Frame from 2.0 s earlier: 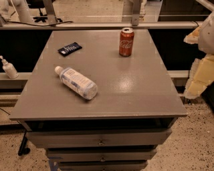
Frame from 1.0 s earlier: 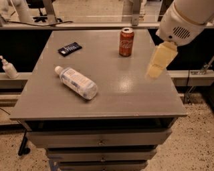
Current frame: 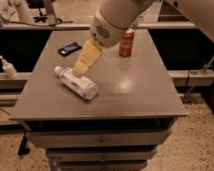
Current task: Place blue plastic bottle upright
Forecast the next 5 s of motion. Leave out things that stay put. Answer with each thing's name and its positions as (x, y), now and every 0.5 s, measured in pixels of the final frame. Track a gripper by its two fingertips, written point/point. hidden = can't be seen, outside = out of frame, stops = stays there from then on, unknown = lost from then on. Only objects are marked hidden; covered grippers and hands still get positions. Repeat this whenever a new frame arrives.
clear plastic bottle with blue and white label: (77, 83) (77, 83) (77, 83) (77, 83) (77, 83) (77, 83) (77, 83) (77, 83) (80, 76) (83, 65) (82, 54)
robot gripper with yellow fingers: (76, 75)/(95, 32) (70, 73)/(91, 31) (65, 71)/(86, 30) (50, 71)/(76, 34) (44, 79)/(75, 47) (43, 86)/(78, 60) (49, 89)/(78, 64) (60, 85)/(75, 70) (65, 76)/(78, 63) (67, 64)/(80, 52) (67, 51)/(77, 40)

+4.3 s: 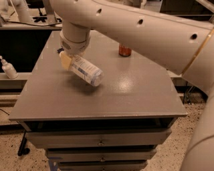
clear plastic bottle with blue and white label: (83, 69) (82, 58) (82, 47) (83, 39) (78, 37) (73, 35) (70, 36) (67, 41) (66, 46) (65, 51) (65, 56)
robot gripper with yellow fingers: (67, 69)/(81, 56) (67, 55)/(78, 44) (67, 41)/(76, 32) (68, 31)/(75, 23) (63, 30)/(72, 21) (57, 28)/(67, 18) (55, 30)/(68, 18) (52, 37)/(67, 24) (51, 42)/(67, 29) (51, 47)/(66, 34) (51, 51)/(66, 39)

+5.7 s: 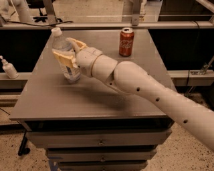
clear plastic bottle with blue and white label: (66, 56) (71, 55) (82, 60) (89, 67) (94, 71) (95, 73) (94, 71) (96, 74) (95, 72) stops
robot gripper with yellow fingers: (53, 52)/(68, 40) (50, 62)/(77, 41) (50, 69)/(87, 39) (54, 66)/(92, 39) (62, 62)/(101, 39) (70, 62)/(109, 42) (69, 66)/(109, 43) (69, 60)/(108, 29) (77, 50)/(111, 14) (87, 42)/(113, 4) (100, 38)/(114, 2)

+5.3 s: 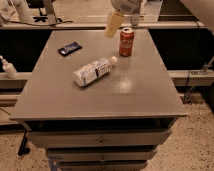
clear plastic bottle with blue and white label: (94, 71) (95, 72) (95, 73) (95, 73) (95, 73) (95, 73) (95, 72) (95, 72) (95, 72) (93, 71) (91, 67)
robot gripper with yellow fingers: (108, 36)/(115, 0) (118, 46)/(120, 4) (121, 52)/(116, 6) (121, 57)/(110, 10) (123, 64)/(106, 22) (124, 71)/(100, 35) (122, 77)/(95, 45) (119, 81)/(91, 53) (113, 82)/(89, 58) (107, 76)/(93, 61) (102, 70)/(91, 58)

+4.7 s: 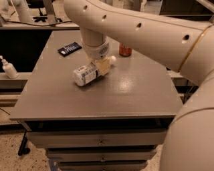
clear plastic bottle with blue and white label: (93, 71) (91, 67) (91, 67) (91, 66) (88, 59) (84, 51) (80, 45) (81, 44) (83, 46) (81, 39) (88, 38)
robot gripper with yellow fingers: (105, 74)/(94, 62) (102, 70)/(91, 58) (103, 69)/(91, 58) (103, 66)/(89, 56) (100, 58)/(82, 50) (95, 50)/(75, 43) (92, 45)/(70, 36) (92, 43)/(71, 35) (93, 42)/(73, 38) (92, 33)/(73, 29) (99, 33)/(81, 28)

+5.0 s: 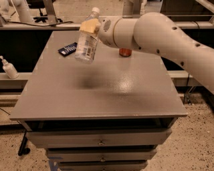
clear plastic bottle with blue and white label: (88, 38) (87, 37) (85, 40) (82, 45) (78, 46) (76, 43) (79, 41) (83, 41) (86, 43) (86, 44) (86, 45)
robot gripper with yellow fingers: (99, 33)/(81, 28) (96, 30)/(79, 29) (87, 35)/(80, 32) (75, 44)/(82, 36) (68, 49)/(81, 37) (67, 47)/(81, 34) (70, 44)/(85, 33) (74, 44)/(89, 34) (77, 44)/(92, 35) (77, 45)/(92, 37) (77, 46)/(92, 37)

